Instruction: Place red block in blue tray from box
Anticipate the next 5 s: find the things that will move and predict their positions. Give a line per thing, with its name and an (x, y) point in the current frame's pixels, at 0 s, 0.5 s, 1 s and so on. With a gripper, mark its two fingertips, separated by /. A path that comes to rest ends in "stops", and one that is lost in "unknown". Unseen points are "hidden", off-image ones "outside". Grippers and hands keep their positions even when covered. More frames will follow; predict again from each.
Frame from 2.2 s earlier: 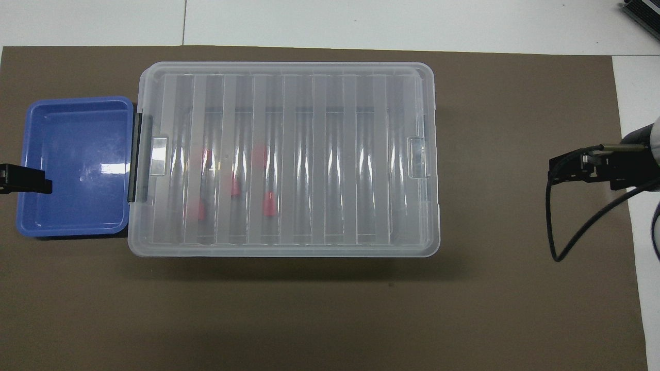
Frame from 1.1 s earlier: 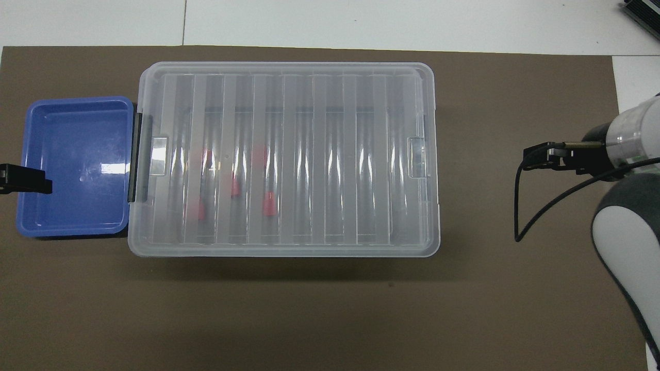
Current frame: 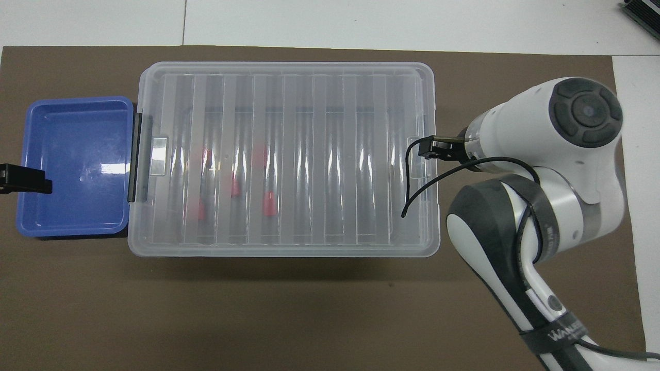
clear ribbed plastic lid: (286, 159) (286, 159) (306, 159) (345, 159) (375, 160) (390, 161) (395, 160) stops
robot's left gripper: (44, 186)/outside (44, 186)/outside (44, 186)/outside (44, 186)/outside (44, 186)/outside (44, 186)/outside (63, 182)/(7, 190) (166, 159)/(116, 177) (212, 160)/(173, 175) (235, 167)/(199, 178) (243, 169)/(208, 180)
robot's right gripper: (463, 161)/(422, 156) (469, 168)/(428, 166) (490, 165)/(448, 168) (525, 161)/(482, 171) (555, 156)/(514, 172) (568, 154)/(530, 174) (570, 154)/(532, 174) (572, 165)/(527, 176) (559, 166)/(510, 165) (580, 165)/(525, 159) (610, 173)/(550, 165)

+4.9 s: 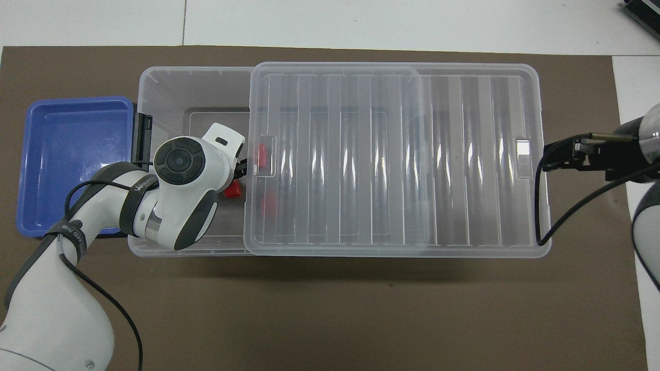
red block: (231, 185) (231, 185) (231, 185) hidden (223, 182) (145, 167) (62, 155) (60, 157) (83, 164) (97, 170) (98, 170)
robot's left gripper: (243, 169)/(208, 180) (240, 173)/(211, 182) (245, 177)/(218, 185) (244, 182)/(222, 187) (229, 183)/(216, 185) (174, 159)/(157, 162) (56, 152)/(37, 151) (62, 156)/(46, 155) (90, 165)/(76, 164) (103, 171)/(89, 170) (103, 170)/(89, 169)
robot's right gripper: (607, 171)/(548, 163) (608, 181)/(549, 175) (608, 181)/(549, 176) (607, 182)/(548, 175) (606, 182)/(548, 175) (606, 182)/(547, 176) (606, 181)/(547, 175) (606, 179)/(547, 173) (605, 162)/(548, 155) (605, 141)/(556, 133) (586, 135)/(570, 132)

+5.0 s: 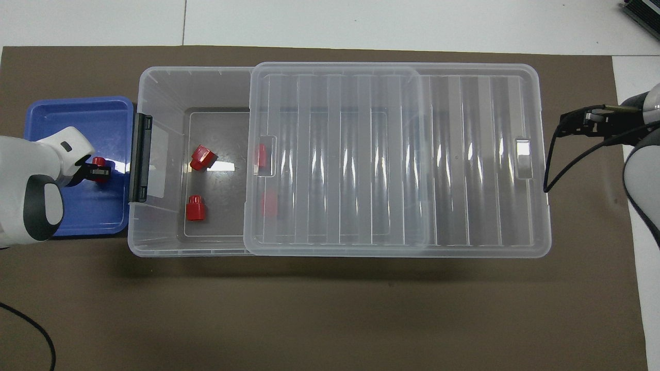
clear ribbed plastic lid: (396, 160) (396, 160) (396, 160) (372, 160) (343, 160) (315, 160) (288, 160) stops
robot's left gripper: (103, 170)/(89, 169) (109, 171)/(82, 169) (106, 165)/(72, 162) (64, 154)/(13, 151) (61, 175)/(5, 169) (62, 186)/(4, 178) (79, 188)/(22, 178) stops
robot's right gripper: (585, 135)/(570, 133) (564, 138)/(563, 138) (549, 138)/(549, 137) (529, 138)/(528, 138) (491, 146)/(490, 146) (457, 154)/(457, 154) (441, 158)/(441, 158) (439, 159)/(439, 159) (472, 157)/(472, 157) (537, 162)/(513, 162) (601, 164)/(541, 158)

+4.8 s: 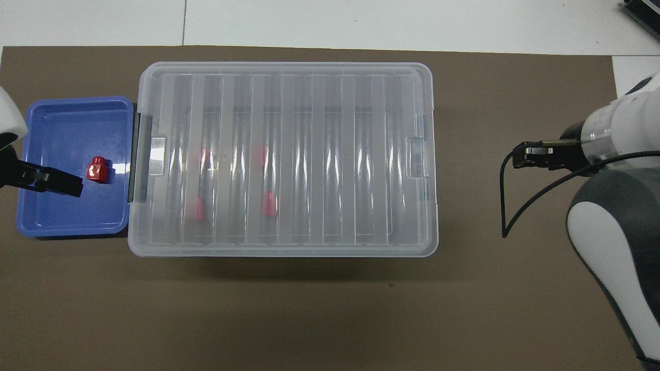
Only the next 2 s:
robot's right gripper: (586, 159)/(531, 155) (599, 171)/(539, 164) (593, 183)/(537, 174) (592, 179)/(537, 170) (593, 178)/(536, 169)

